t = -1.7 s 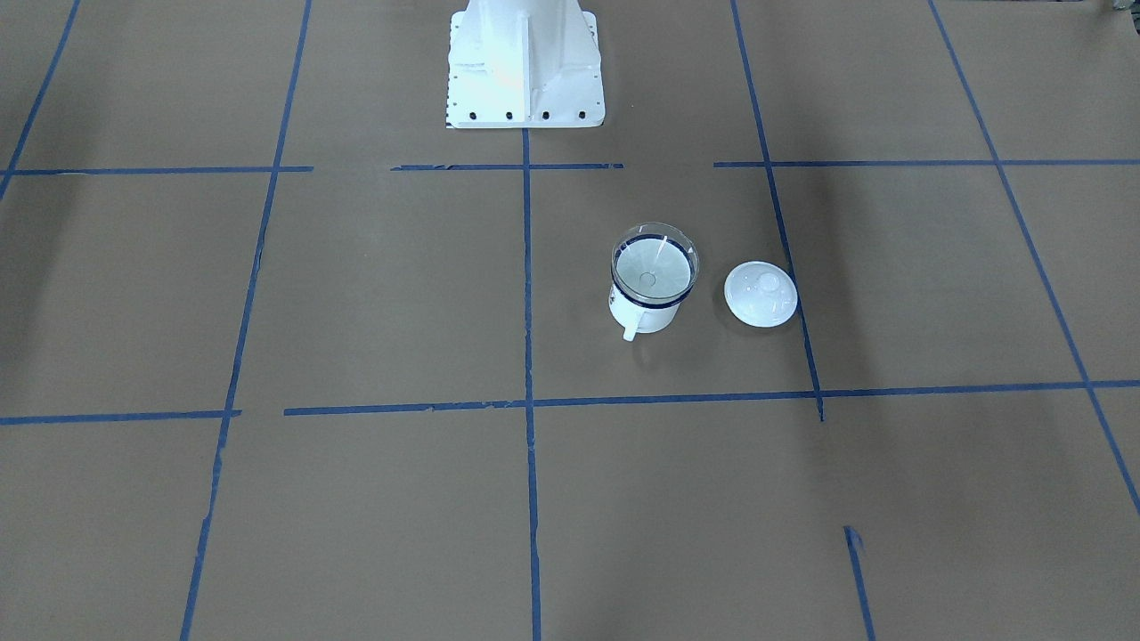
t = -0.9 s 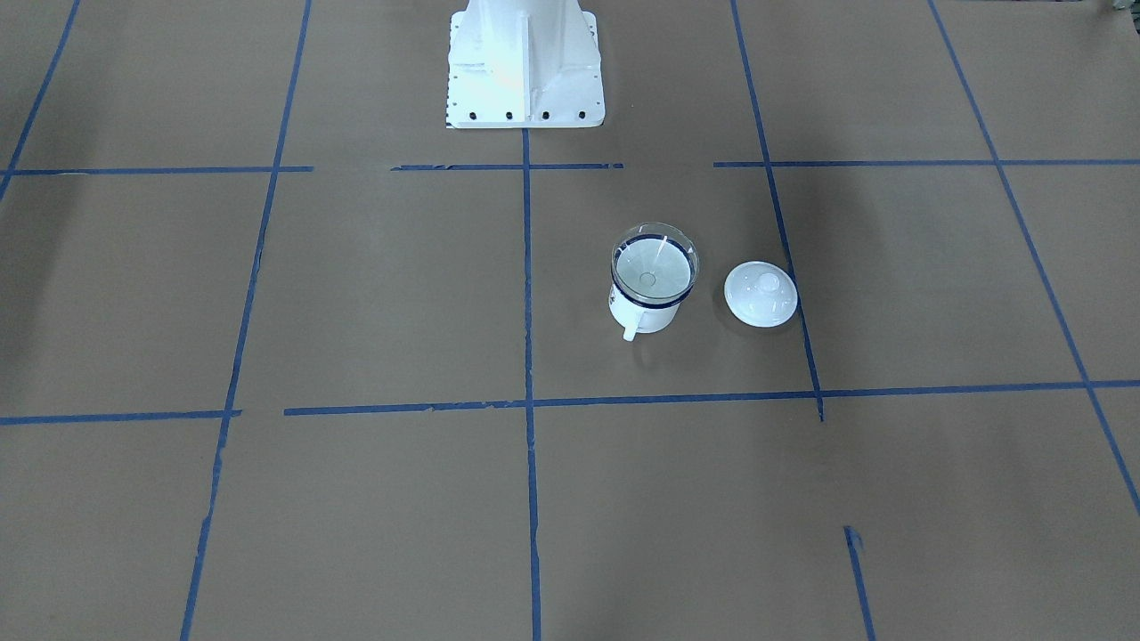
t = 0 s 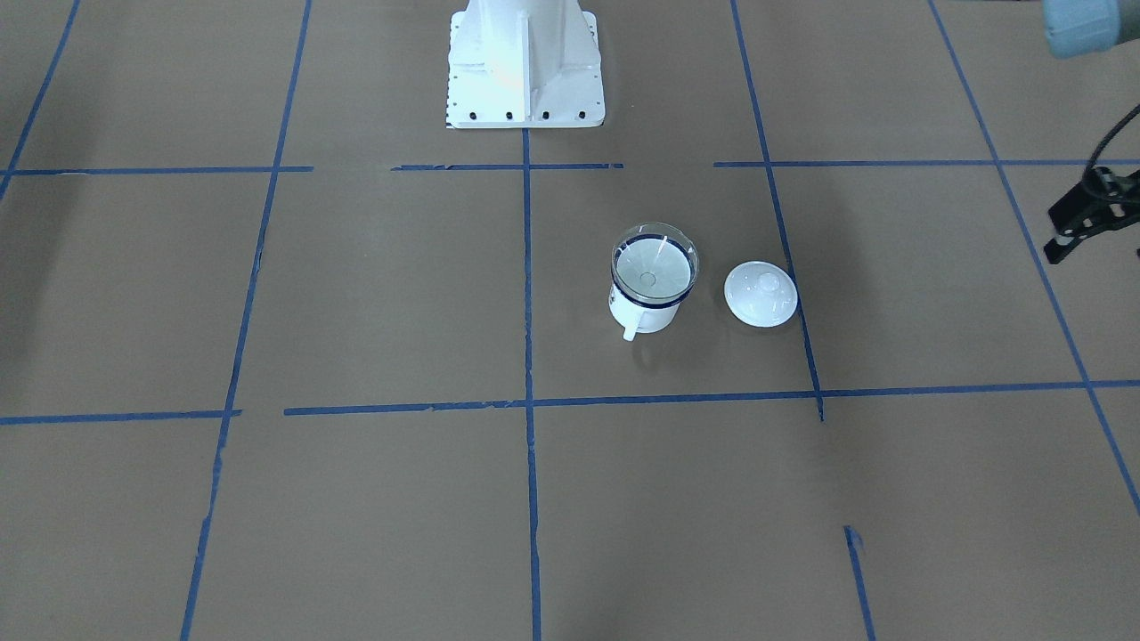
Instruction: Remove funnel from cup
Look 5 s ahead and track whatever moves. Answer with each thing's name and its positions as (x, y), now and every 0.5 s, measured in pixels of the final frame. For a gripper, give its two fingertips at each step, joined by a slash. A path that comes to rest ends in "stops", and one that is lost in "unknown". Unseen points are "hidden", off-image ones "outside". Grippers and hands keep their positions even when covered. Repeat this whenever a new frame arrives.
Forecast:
clear plastic funnel: (654, 269) (654, 269) (654, 269) (654, 270) (654, 271) (653, 273) (651, 280) (666, 286) (700, 291) (734, 297) (768, 333)
robot's left gripper: (1092, 266)/(1004, 263) (921, 262)/(837, 254) (766, 255)/(694, 253) (742, 279)/(675, 280) (719, 282)/(668, 283) (707, 287)/(688, 287) (699, 285)/(696, 285) (693, 278)/(689, 278) (709, 247)/(706, 247) (774, 255)/(769, 254) (830, 353)/(826, 352)

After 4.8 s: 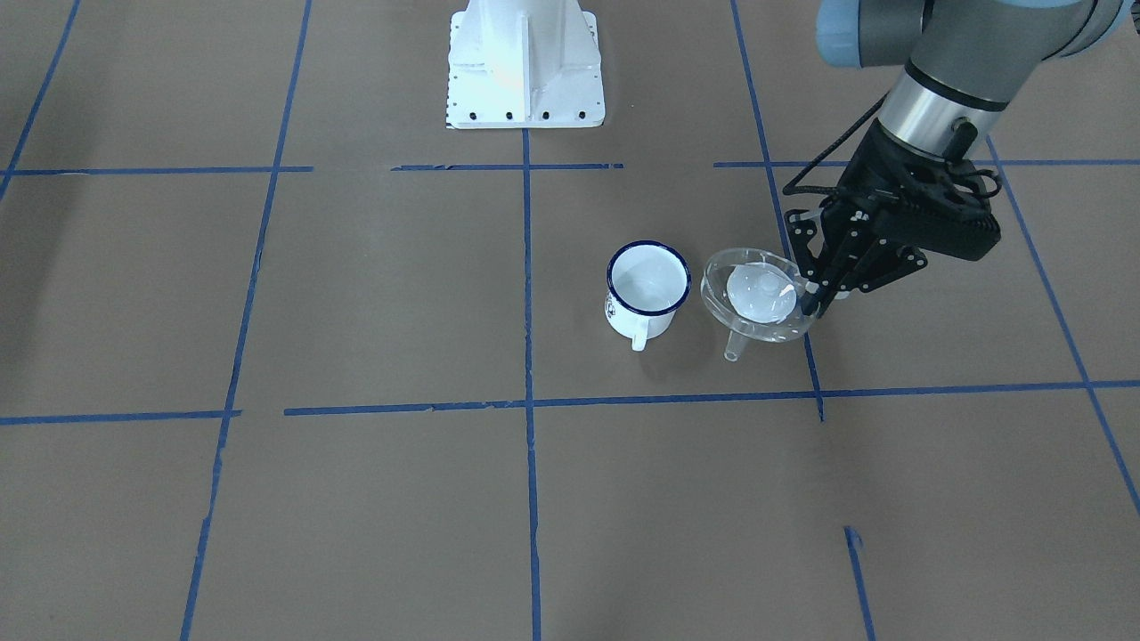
clear plastic funnel: (757, 301) (791, 397) (824, 491) (806, 473) (787, 455) (784, 450) (787, 450) (793, 452) (802, 454) (810, 456) (816, 458)
robot's left gripper: (810, 315)/(806, 314) (874, 427)/(870, 427) (877, 494)/(872, 493) (843, 476)/(839, 476) (829, 449)/(822, 448) (837, 439)/(792, 433) (868, 381)/(801, 364) (855, 320)/(790, 306) (829, 298)/(766, 290) (802, 303)/(739, 301) (805, 310)/(743, 308)

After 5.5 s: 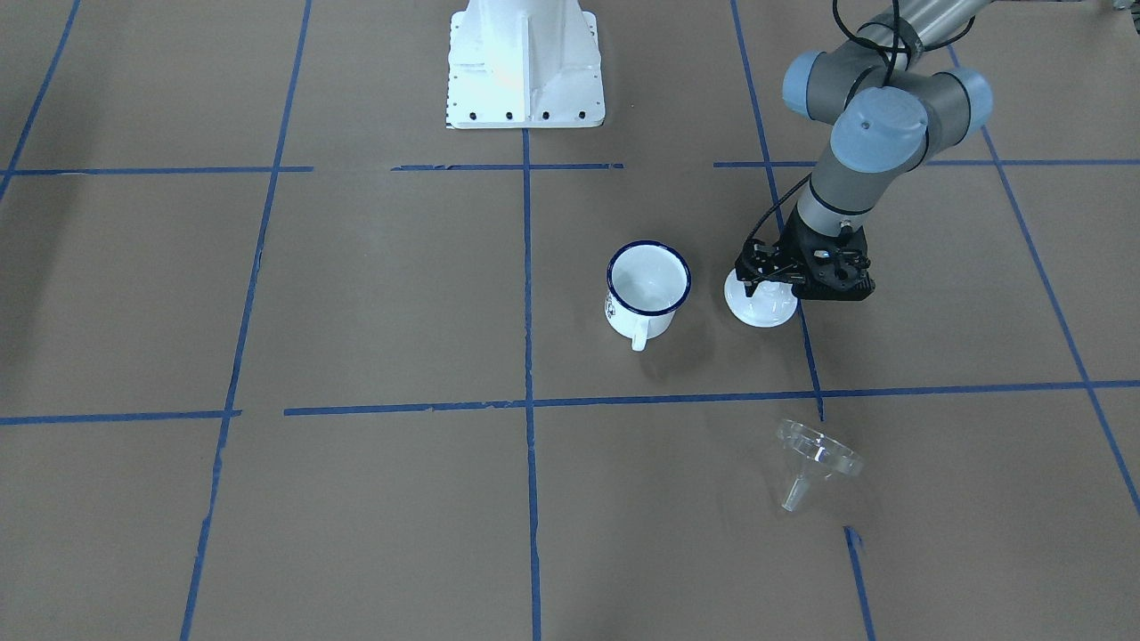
white round lid: (761, 294) (761, 294) (761, 294) (761, 294) (761, 294) (762, 294) (765, 276) (767, 255) (741, 246) (709, 251) (676, 261)
robot's left gripper: (810, 296)/(750, 294) (799, 294)/(751, 292) (790, 293)/(754, 291) (789, 293)/(754, 291) (788, 294)/(754, 292) (783, 293)/(757, 292) (776, 283)/(753, 282) (785, 252)/(760, 251) (769, 240)/(742, 239) (717, 251)/(689, 250) (678, 261)/(651, 260)

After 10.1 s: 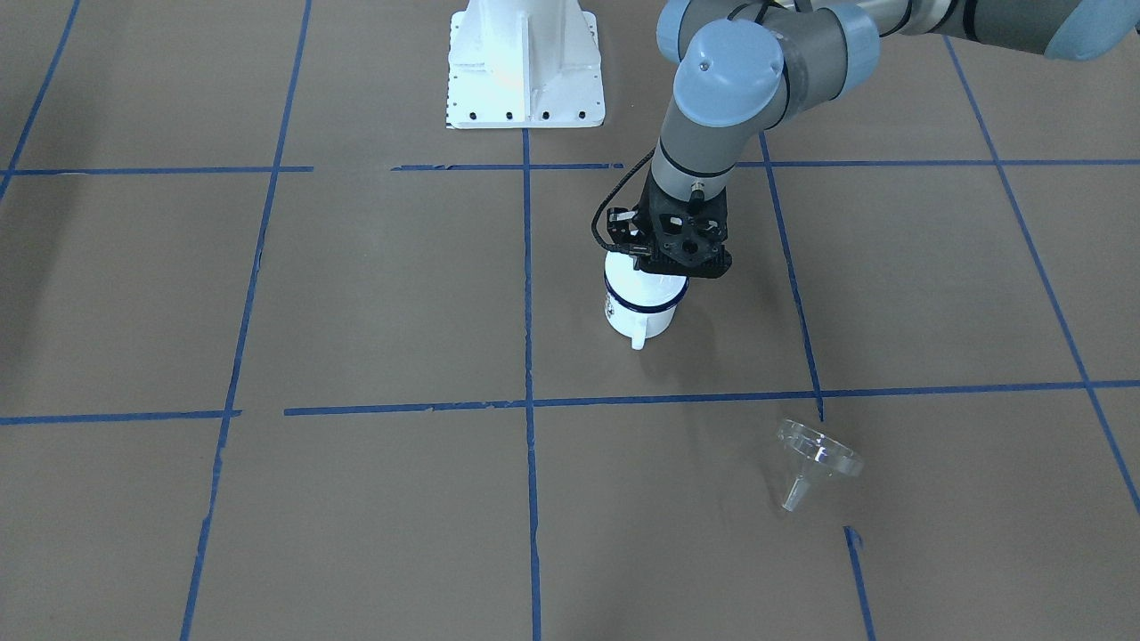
robot's left gripper: (663, 271)/(638, 269) (664, 272)/(639, 270) (665, 273)/(639, 271) (679, 273)/(627, 269) (712, 277)/(642, 271) (816, 297)/(738, 286) (1056, 332)/(968, 318) outside outside outside outside

